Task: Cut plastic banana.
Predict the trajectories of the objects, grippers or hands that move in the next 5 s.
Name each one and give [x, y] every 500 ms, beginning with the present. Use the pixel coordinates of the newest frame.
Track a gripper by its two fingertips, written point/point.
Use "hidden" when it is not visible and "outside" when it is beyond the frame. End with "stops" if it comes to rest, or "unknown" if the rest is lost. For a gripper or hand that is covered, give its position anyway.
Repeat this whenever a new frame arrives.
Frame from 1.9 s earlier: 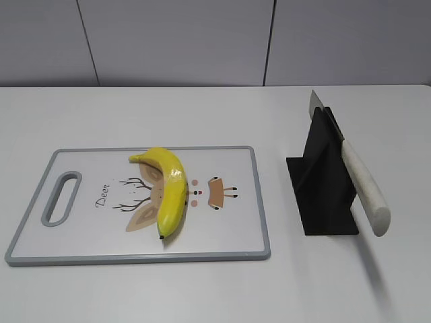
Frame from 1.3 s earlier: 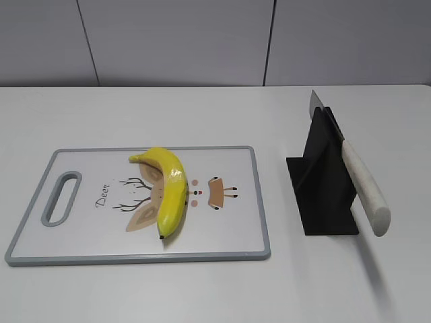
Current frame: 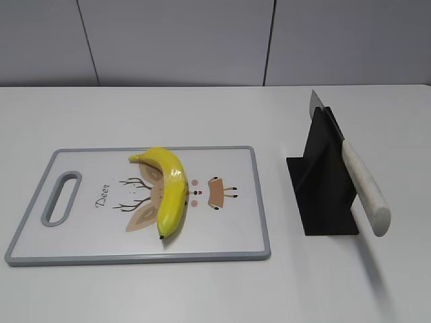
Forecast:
white-handled knife: [348, 153] [348, 153] [348, 153] [348, 153] [348, 153] [348, 153] [348, 153] [351, 150] [353, 146] [361, 136] [383, 98]
robot's right gripper: outside outside outside outside [371, 155]/[424, 148] [347, 185]/[396, 177] [345, 206]/[383, 198] [361, 205]/[375, 202] [357, 198]/[372, 196] [373, 165]/[389, 164] [398, 119]/[415, 119]

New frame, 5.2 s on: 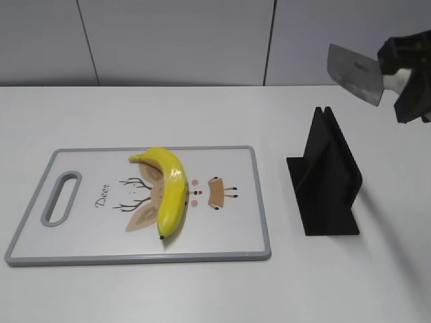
white-handled knife: [389, 86] [389, 54] [345, 27] [275, 49] [206, 105] [196, 125] [193, 123] [195, 131] [205, 164] [205, 164] [203, 106]
robot's left gripper: outside outside outside outside [100, 47]/[100, 85] [124, 118]/[119, 146] [129, 129]/[128, 131] [132, 137]/[132, 137] [152, 174]/[152, 175] [152, 171]/[152, 172] [138, 112]/[138, 113]
robot's right gripper: [411, 108]/[428, 108] [422, 78]/outside [380, 42]/[393, 36] [316, 63]/[321, 52] [260, 111]/[260, 101] [253, 128]/[252, 118] [250, 123]/[250, 114] [256, 137]/[256, 128] [261, 182]/[260, 174] [262, 178]/[261, 170] [262, 120]/[261, 110]

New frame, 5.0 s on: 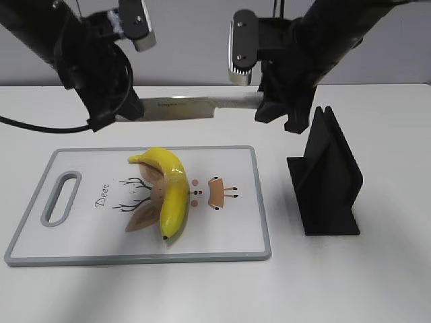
white-handled knife: [203, 106] [200, 76] [202, 69] [204, 64] [228, 52] [276, 61] [340, 59] [369, 88] [375, 109] [369, 136] [361, 151]
robot's left gripper: [138, 112]/[138, 113] [128, 77]/[128, 78] [129, 42]/[139, 81] outside/[124, 17] outside outside outside stops
robot's right gripper: [262, 120]/[261, 110] [265, 82]/[265, 71] [267, 82]/[267, 70] [268, 82]/[270, 71] [267, 84]/[274, 78] [293, 90]/[305, 87] [355, 90]/[369, 87] [387, 121]/[403, 119] [385, 147]/[400, 146] [380, 174]/[395, 174] [367, 183]/[381, 183]

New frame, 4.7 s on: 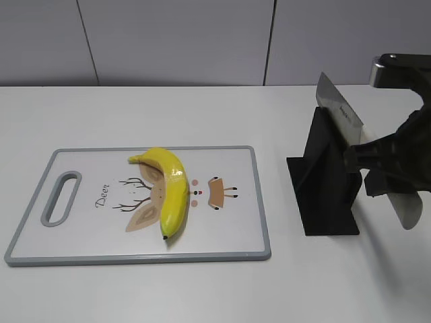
white-handled knife: [366, 148] [357, 153] [351, 157] stops
robot's right gripper: [376, 185]/[391, 185] [361, 186]/[375, 186] [358, 204]/[372, 204] [336, 181]/[392, 181] [379, 103]/outside outside outside stops

